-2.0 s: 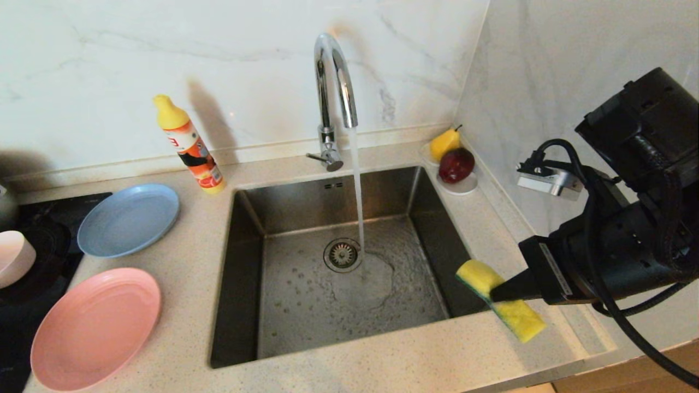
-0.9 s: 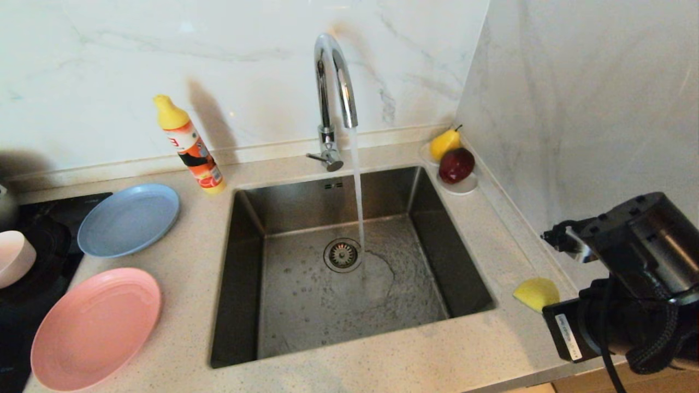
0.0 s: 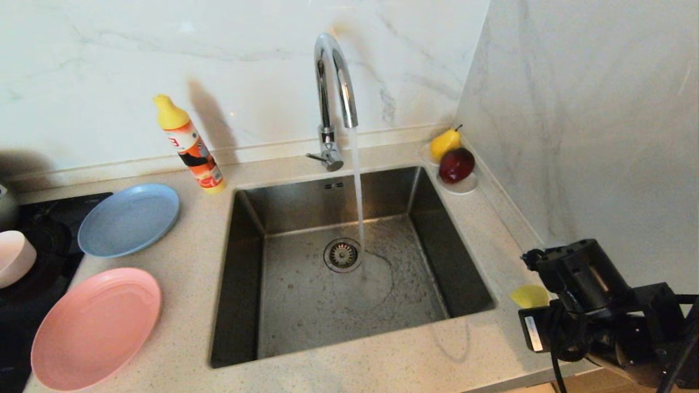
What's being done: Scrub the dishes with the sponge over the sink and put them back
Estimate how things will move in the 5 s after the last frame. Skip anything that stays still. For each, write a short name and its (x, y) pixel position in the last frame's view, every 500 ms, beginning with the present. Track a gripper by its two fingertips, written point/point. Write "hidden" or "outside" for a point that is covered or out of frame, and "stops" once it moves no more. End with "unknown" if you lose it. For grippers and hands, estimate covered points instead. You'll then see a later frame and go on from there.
yellow-green sponge: (542, 317) (536, 305) (527, 297) (526, 293) (528, 292) (531, 292) (534, 291) (532, 296) (531, 296) (525, 297) (524, 296)
robot's right gripper: (541, 314)/(542, 313) (534, 304)/(535, 304) (523, 293)/(524, 293) (524, 290)/(525, 290) (526, 289)/(527, 289) (517, 290)/(540, 289) (504, 287)/(549, 287) (492, 288)/(545, 294) (489, 286)/(545, 295) (480, 287)/(535, 296) (478, 285)/(535, 293)

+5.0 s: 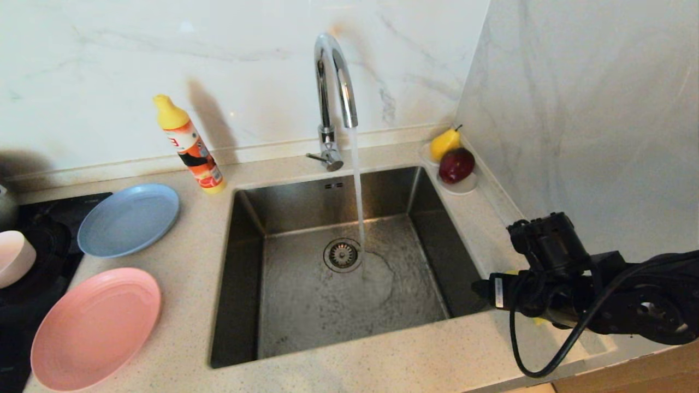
robot's right gripper: (478, 285)/(535, 293) (486, 273)/(544, 279) (493, 253)/(556, 252) (500, 240)/(568, 218) (548, 238)/(570, 227) (640, 284)/(640, 283) outside outside outside stops

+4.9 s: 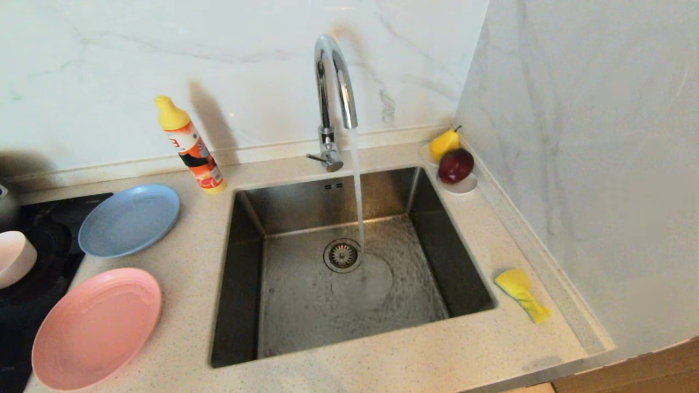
robot's left gripper: outside outside (119, 228)/(119, 228) (241, 198)/(242, 197) (291, 194)/(292, 194) (304, 188)/(304, 188) (309, 164)/(310, 164) (310, 160)/(311, 159) (309, 148)/(310, 148) (309, 146)/(309, 145) (304, 149)/(304, 148)

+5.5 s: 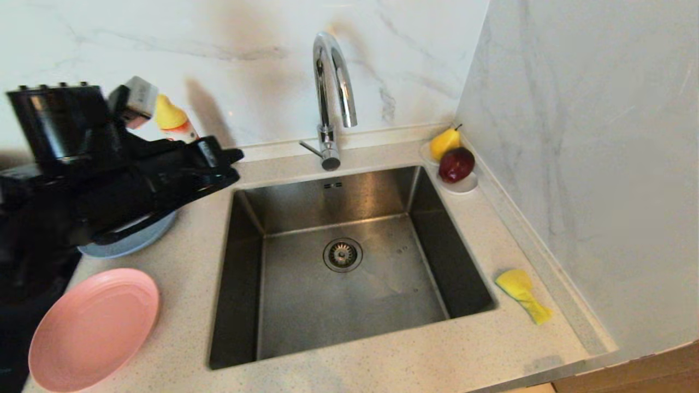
robot's left gripper: (235, 154)/(236, 153) outside/(1, 186) outside outside outside (19, 265)/(49, 240) (42, 276)/(77, 238) (53, 280)/(90, 237) (66, 274)/(105, 233) (76, 263)/(114, 222) (81, 265)/(118, 225)

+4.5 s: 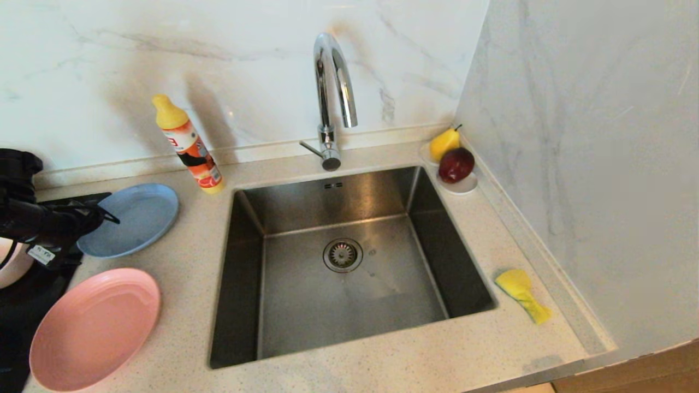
blue plate: (129, 221) (129, 221) (130, 219) (132, 216) (127, 211) (109, 198) (91, 217) (78, 269) (73, 304) (74, 326) (79, 332)
robot's left gripper: (77, 263)/(114, 222) (81, 265)/(117, 224) (87, 255)/(110, 230) (98, 248)/(99, 248) (88, 240)/(88, 240) (58, 217)/(58, 217) (22, 227)/(22, 226) outside outside outside (15, 352)/(16, 351)

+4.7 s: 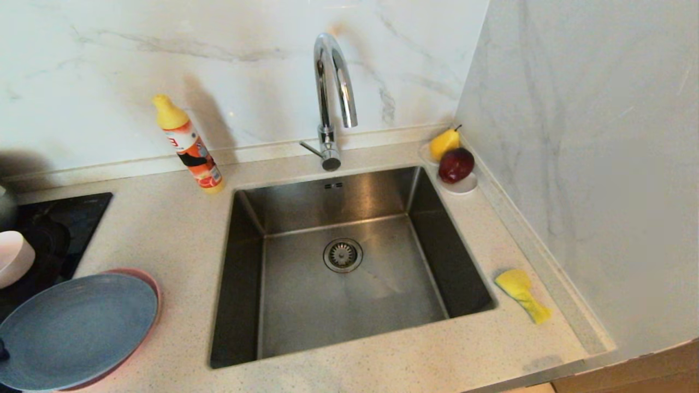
blue plate: (74, 333) (82, 331) (90, 330) (97, 329) stops
robot's left gripper: outside (21, 350)/(22, 349) (28, 356)/(29, 356) (37, 357)/(38, 357) (27, 362)/(44, 347) outside/(34, 315) outside outside outside outside outside/(39, 241)

